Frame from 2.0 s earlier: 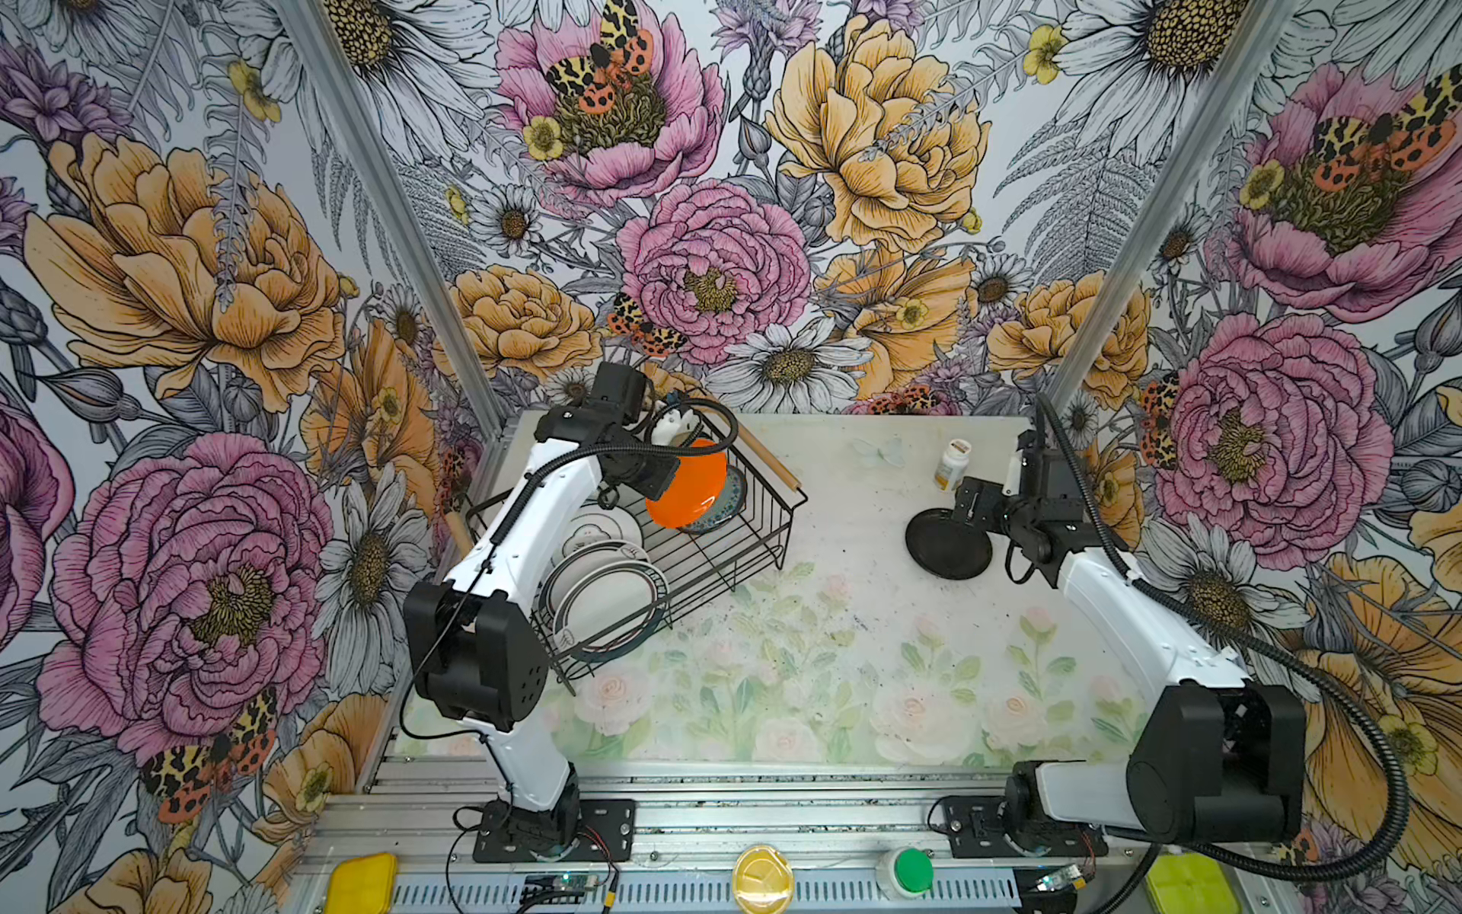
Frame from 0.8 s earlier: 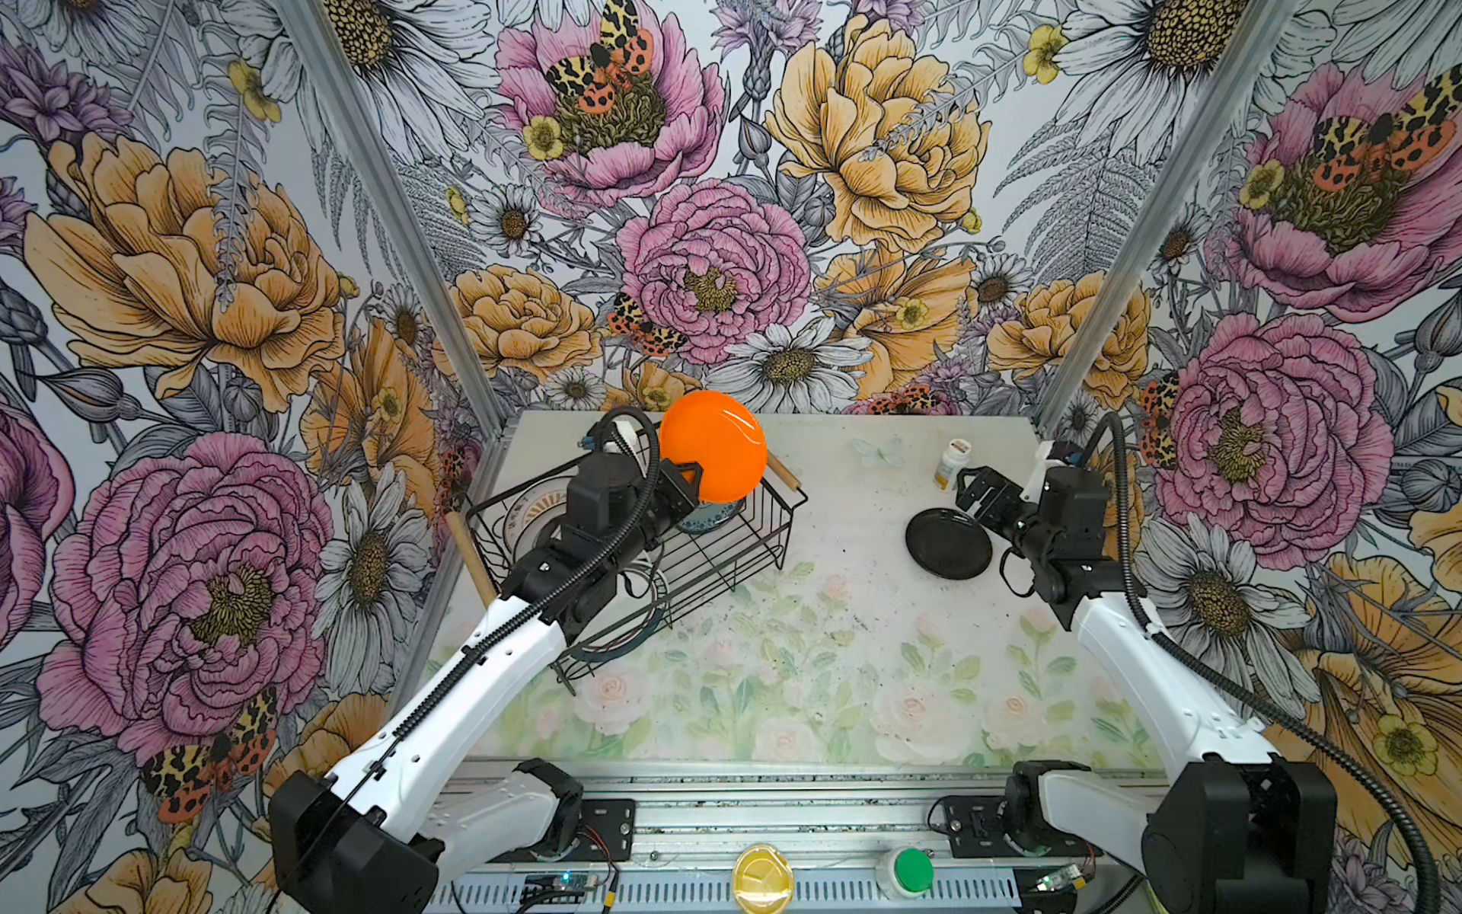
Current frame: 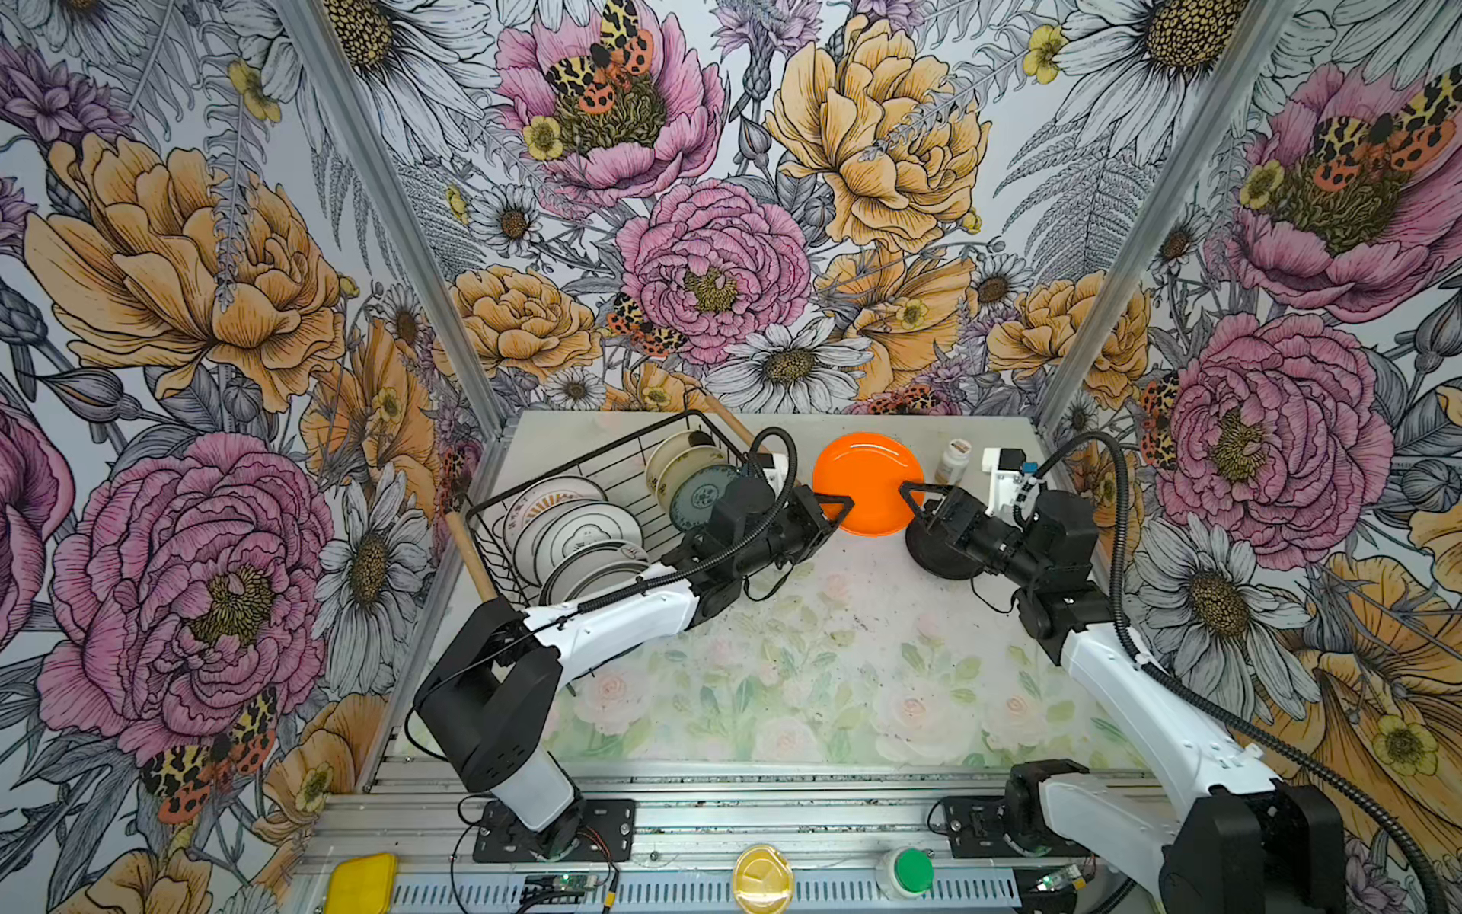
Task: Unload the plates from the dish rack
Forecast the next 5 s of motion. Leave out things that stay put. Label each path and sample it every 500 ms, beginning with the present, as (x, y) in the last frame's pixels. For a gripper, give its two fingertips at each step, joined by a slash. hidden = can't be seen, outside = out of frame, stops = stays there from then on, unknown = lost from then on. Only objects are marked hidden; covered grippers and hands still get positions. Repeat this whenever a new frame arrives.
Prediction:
orange plate: (868, 482) (877, 487) (886, 487) (888, 490) (906, 458) (985, 441) (1028, 518) (1008, 559) (986, 561) (980, 554) (973, 548)
left gripper: (852, 500)/(848, 507) (861, 503)/(857, 510) (870, 500)/(866, 507) (877, 498)/(869, 509) (869, 488)/(850, 501) (758, 465)/(734, 471) (685, 467)/(660, 465) (683, 471)/(658, 469) (688, 467)/(663, 465) (702, 462)/(677, 458) (712, 458)/(687, 453)
right gripper: (900, 487)/(923, 498) (895, 491)/(918, 500) (898, 491)/(918, 503) (901, 493)/(915, 503) (922, 459)/(932, 467) (1000, 446)/(1008, 450) (1037, 524)/(1042, 529) (1018, 565)/(1023, 572) (999, 570)/(1004, 577) (992, 563)/(997, 571) (984, 556)/(989, 565)

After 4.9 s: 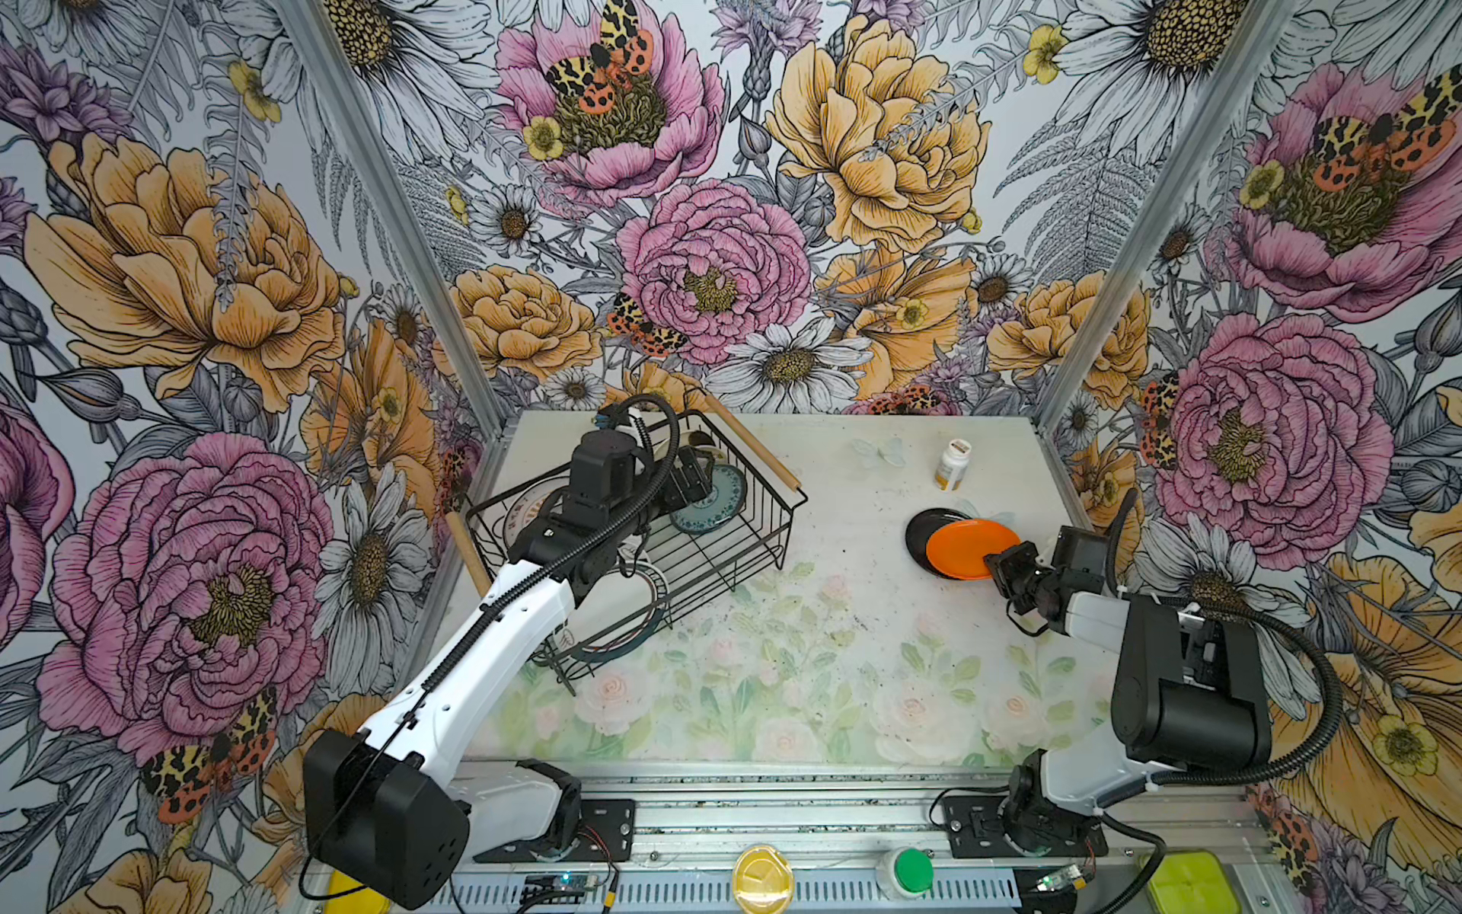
orange plate: (975, 548) (964, 545) (956, 544) stops
left gripper: (713, 457)/(688, 452) (711, 462)/(686, 456) (710, 467)/(685, 460) (708, 473)/(683, 464) (707, 475)/(682, 466) (706, 477)/(681, 468) (704, 479)/(680, 469) (701, 484)/(679, 472) (700, 490)/(679, 476) stops
right gripper: (987, 558)/(991, 567) (974, 551)/(978, 560) (964, 546)/(969, 555) (957, 542)/(962, 551) (951, 542)/(957, 551) (945, 542)/(951, 551) (939, 537)/(953, 547) (944, 512)/(958, 507) (945, 485)/(958, 455) stops

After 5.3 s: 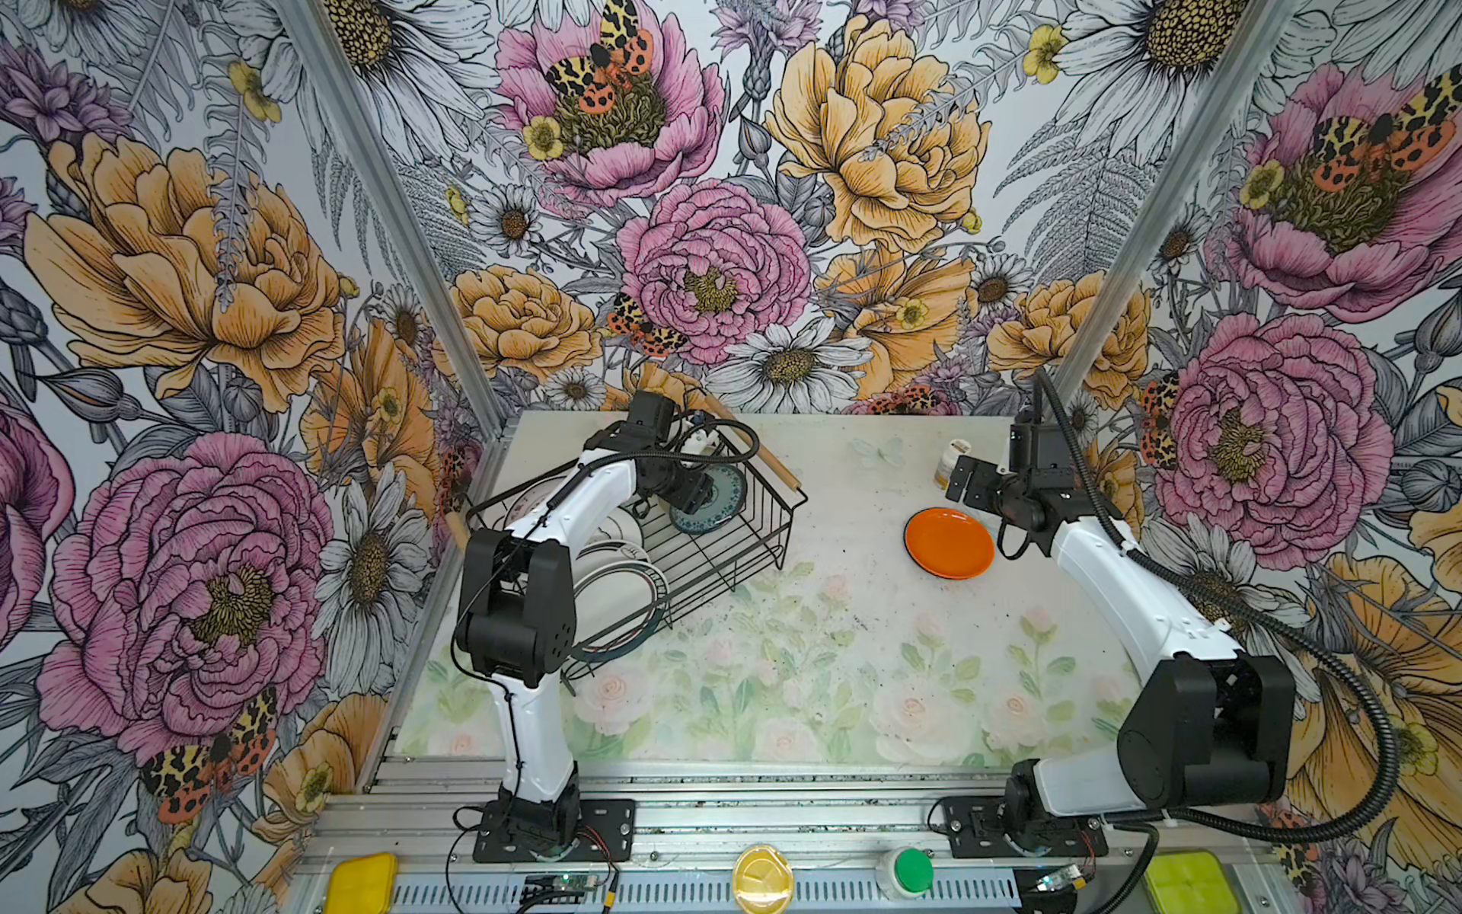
blue patterned plate: (708, 498) (708, 498) (707, 497) (703, 494) (696, 473) (684, 422) (651, 397) (713, 466) (809, 474) (879, 489) (885, 479)
left gripper: (706, 498)/(685, 484) (701, 496)/(685, 484) (695, 495)/(685, 485) (689, 494)/(683, 487) (682, 475)/(675, 468) (668, 428)/(661, 421) (637, 414)/(628, 410) (701, 482)/(694, 486) (795, 487)/(791, 494) (863, 496)/(857, 503) (870, 486)/(864, 493)
right gripper: (948, 491)/(959, 459) (946, 495)/(958, 463) (946, 496)/(957, 464) (946, 496)/(958, 464) (950, 496)/(963, 464) (957, 498)/(970, 466) (961, 515)/(979, 483) (962, 521)/(984, 491) (943, 514)/(970, 494) (932, 510)/(963, 501) (942, 511)/(969, 514)

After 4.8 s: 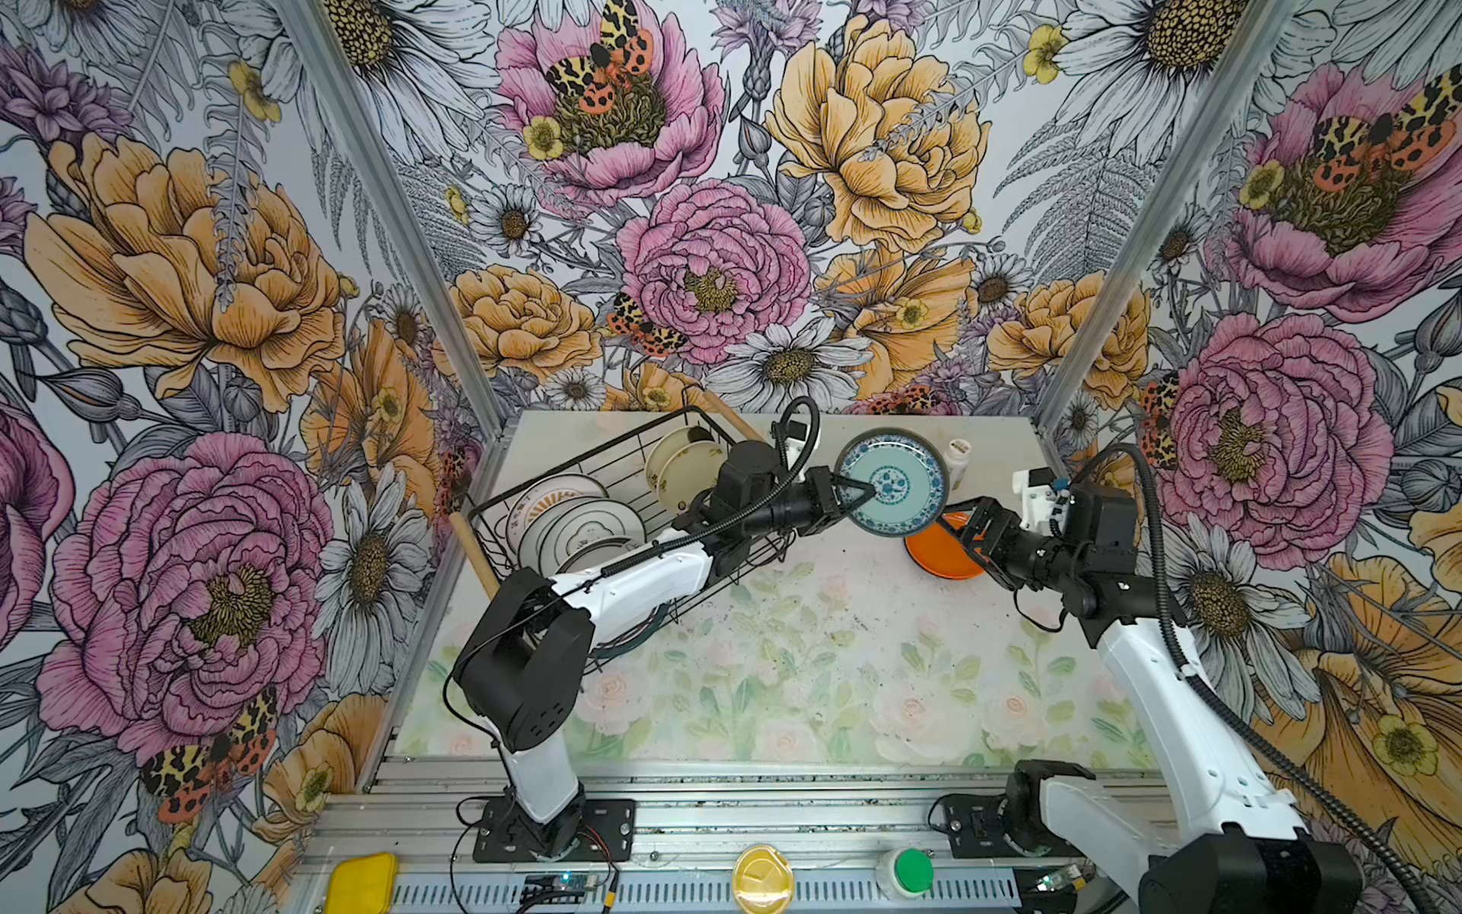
blue patterned plate: (891, 482) (877, 475) (892, 497) (907, 518) (911, 526) (914, 521) (967, 437) (1054, 409) (1083, 503) (1010, 542) (975, 545)
left gripper: (875, 489)/(868, 496) (863, 482)/(857, 489) (877, 503)/(870, 509) (891, 523)/(884, 528) (897, 529)/(887, 535) (899, 522)/(882, 537) (860, 488)/(837, 504) (764, 460)/(741, 461) (701, 448)/(679, 443) (692, 457)/(669, 448) (692, 461)/(669, 452)
right gripper: (939, 512)/(969, 505) (946, 510)/(969, 528) (939, 514)/(960, 531) (932, 519)/(951, 534) (930, 522)/(943, 533) (933, 519)/(942, 528) (990, 437)/(998, 446) (1072, 422)/(1079, 430) (1087, 516)/(1092, 523) (1014, 555)/(1021, 562) (989, 559)/(994, 566)

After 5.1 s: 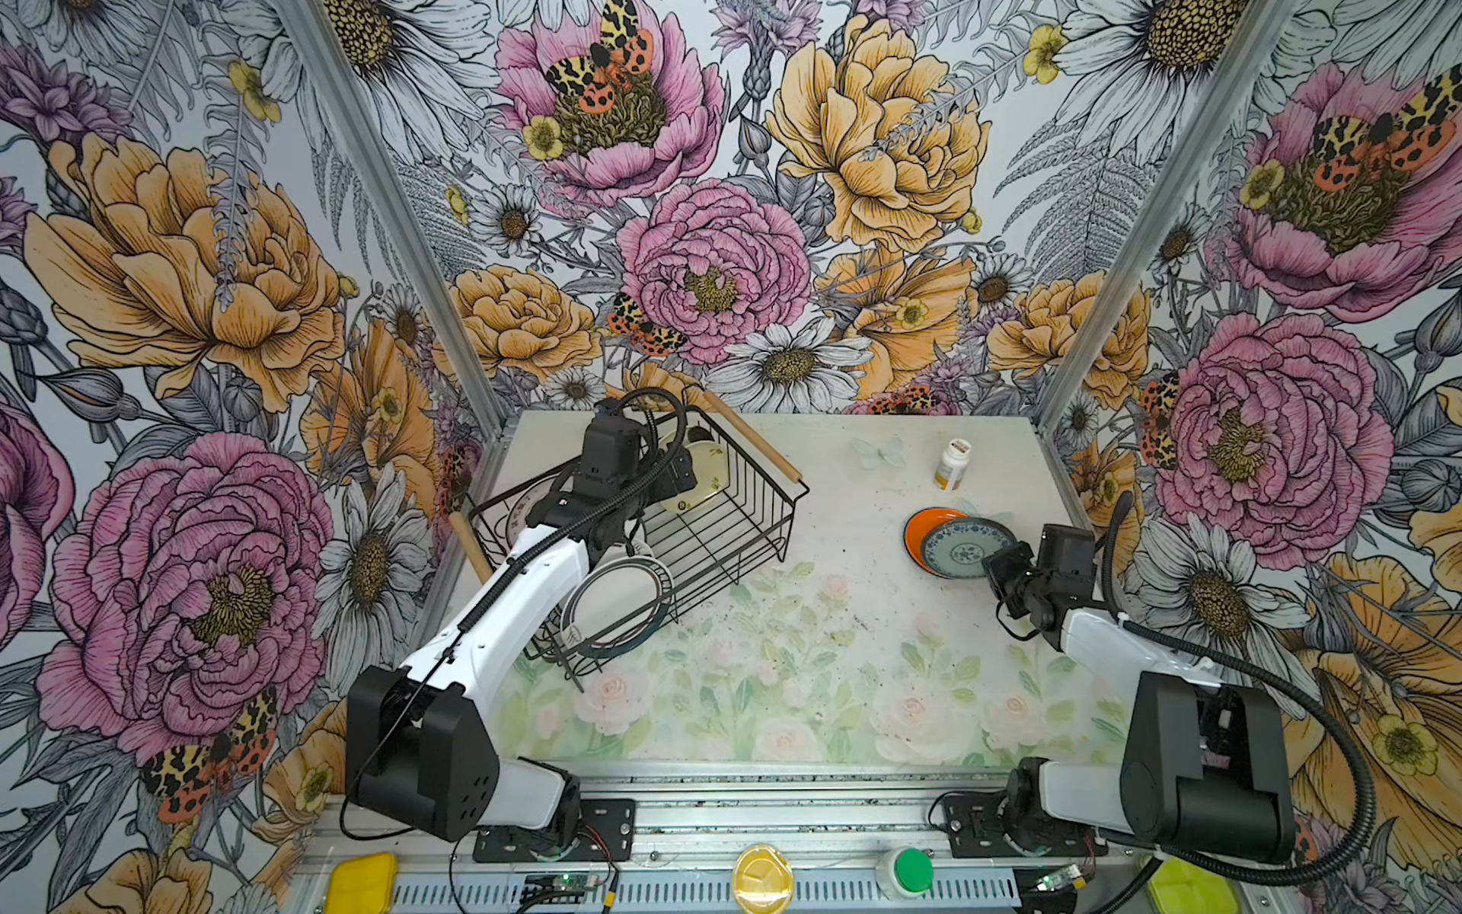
blue patterned plate: (969, 546) (957, 548) (954, 547) (951, 545) (949, 544) (946, 542) stops
right gripper: (985, 560)/(989, 567) (971, 558)/(975, 567) (969, 546)/(974, 555) (964, 542)/(969, 551) (956, 542)/(962, 551) (949, 542)/(956, 551) (942, 543)/(950, 552) (936, 540)/(947, 550) (932, 534)/(944, 546) (948, 526)/(963, 534) (960, 537)/(978, 514)

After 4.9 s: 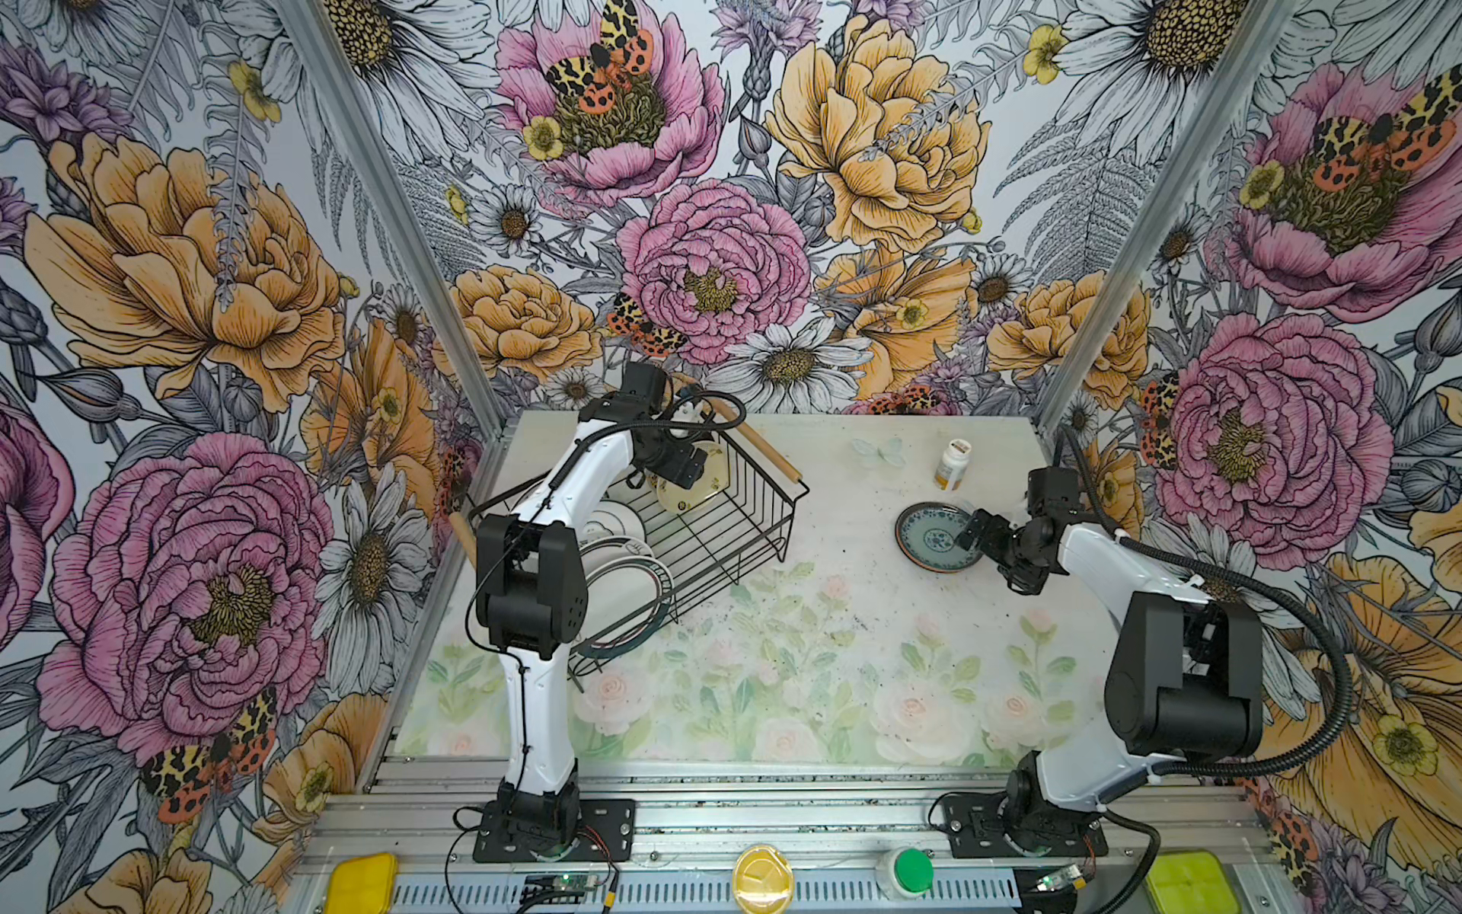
cream plate with small motifs: (692, 475) (692, 475) (692, 475) (692, 475) (692, 475) (692, 475) (692, 473) (692, 460) (674, 404) (684, 404) (752, 446)
left gripper: (699, 475)/(679, 462) (693, 475)/(676, 463) (688, 475)/(674, 464) (683, 474)/(674, 465) (680, 473)/(673, 466) (679, 473)/(672, 466) (678, 471)/(671, 465) (677, 459)/(670, 453) (656, 412)/(647, 407) (668, 424)/(660, 425) (738, 469)/(732, 475)
right gripper: (959, 537)/(978, 514) (961, 537)/(981, 513) (962, 537)/(983, 512) (963, 537)/(984, 512) (964, 537)/(985, 512) (966, 537)/(986, 512) (966, 537)/(987, 512) (966, 537)/(987, 512) (977, 531)/(998, 504) (991, 536)/(1012, 506) (977, 531)/(1005, 519)

